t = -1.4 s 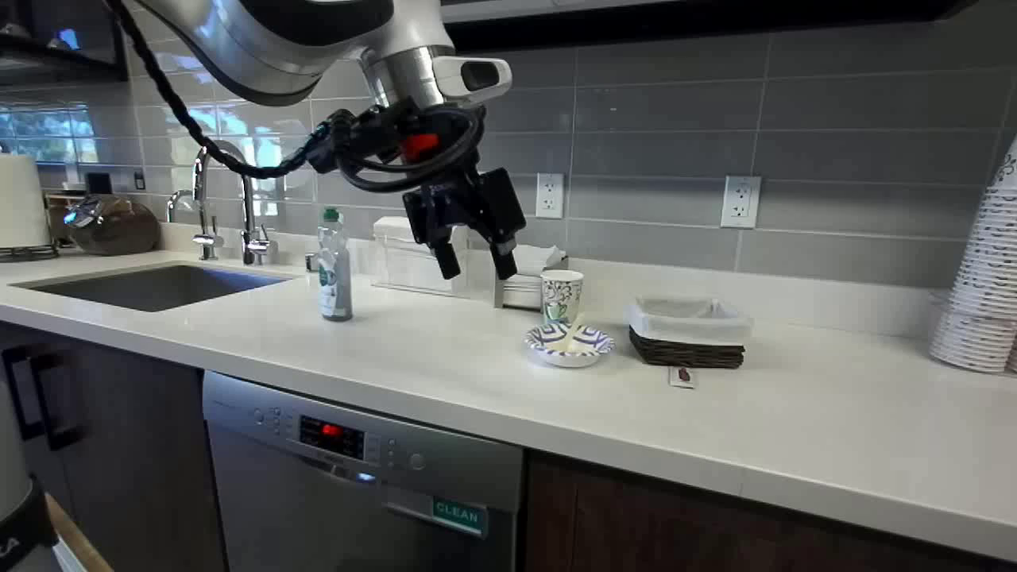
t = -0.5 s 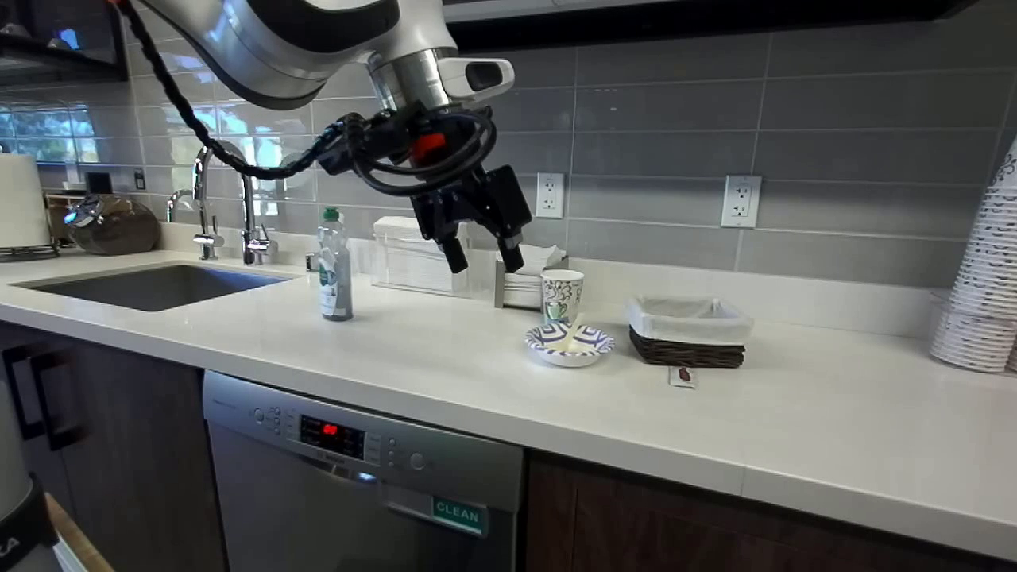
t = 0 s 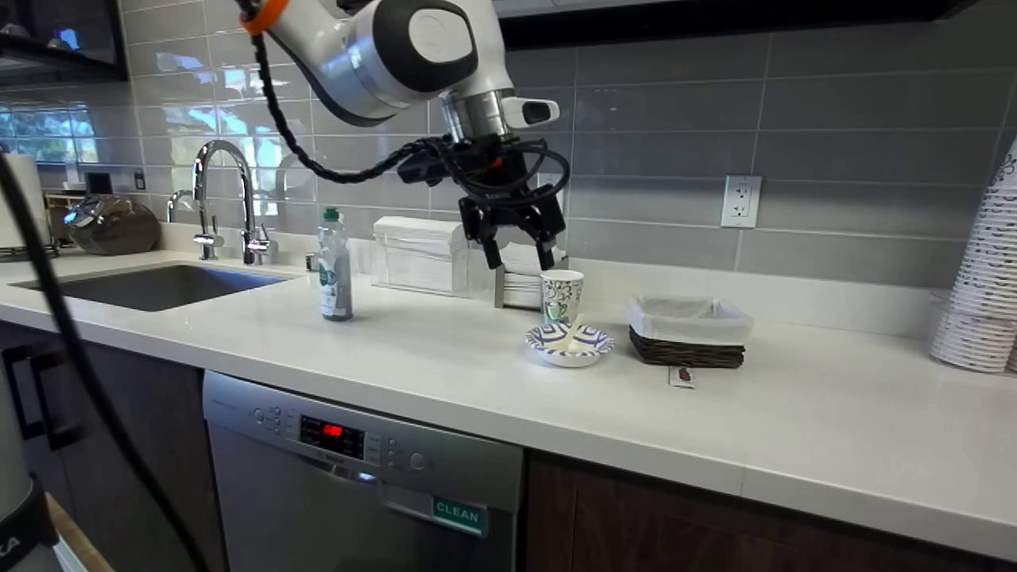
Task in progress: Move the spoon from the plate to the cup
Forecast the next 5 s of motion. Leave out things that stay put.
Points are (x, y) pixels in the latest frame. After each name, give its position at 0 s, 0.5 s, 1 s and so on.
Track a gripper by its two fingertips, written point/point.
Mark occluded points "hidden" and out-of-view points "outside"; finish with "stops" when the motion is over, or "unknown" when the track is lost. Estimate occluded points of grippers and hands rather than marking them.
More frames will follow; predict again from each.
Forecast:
white plastic spoon: (567, 334) (567, 334) (567, 334) (567, 334) (567, 334) (567, 334) (567, 334) (566, 335) (563, 334) (575, 314) (575, 290)
gripper: (547, 267)/(498, 267) (590, 291)/(545, 286) (596, 305)/(554, 296) (592, 309)/(550, 299) (602, 314)/(559, 303) (593, 318)/(569, 312) (592, 319)/(569, 313) (586, 322)/(574, 319) (584, 318)/(579, 316) (598, 296)/(592, 295) (613, 258)/(607, 257)

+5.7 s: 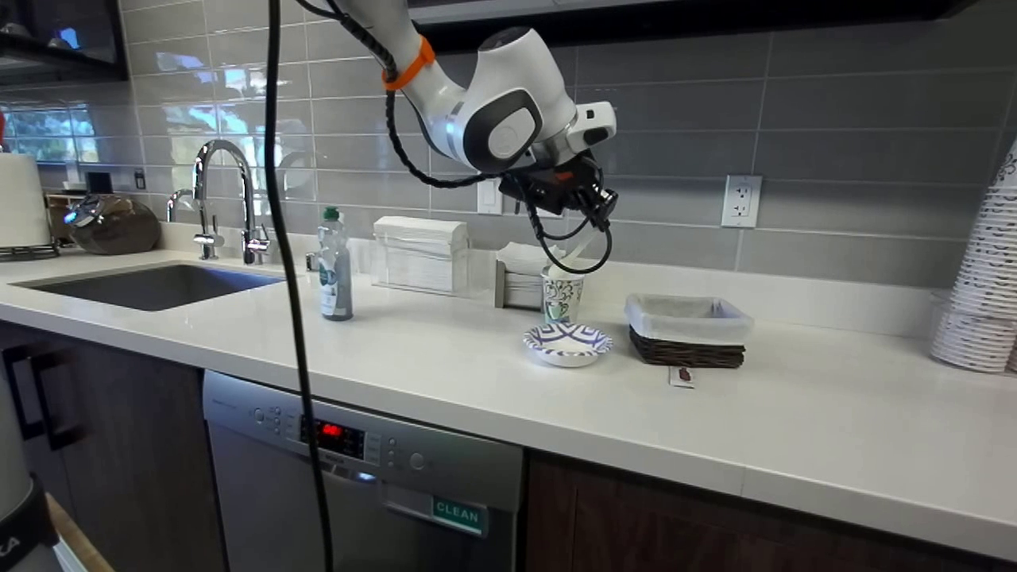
white plastic spoon: (570, 256) (569, 255) (569, 246) (568, 252) (569, 261) (567, 274) (566, 280) (566, 283) stops
gripper: (603, 228)/(598, 227) (609, 218)/(606, 216) (604, 209)/(600, 207) (597, 218)/(593, 216) (595, 232)/(592, 230) (592, 247)/(589, 246) (585, 257)/(582, 256) (586, 259)/(582, 258) (589, 261)/(584, 259) (588, 255)/(568, 248) (600, 239)/(571, 235)

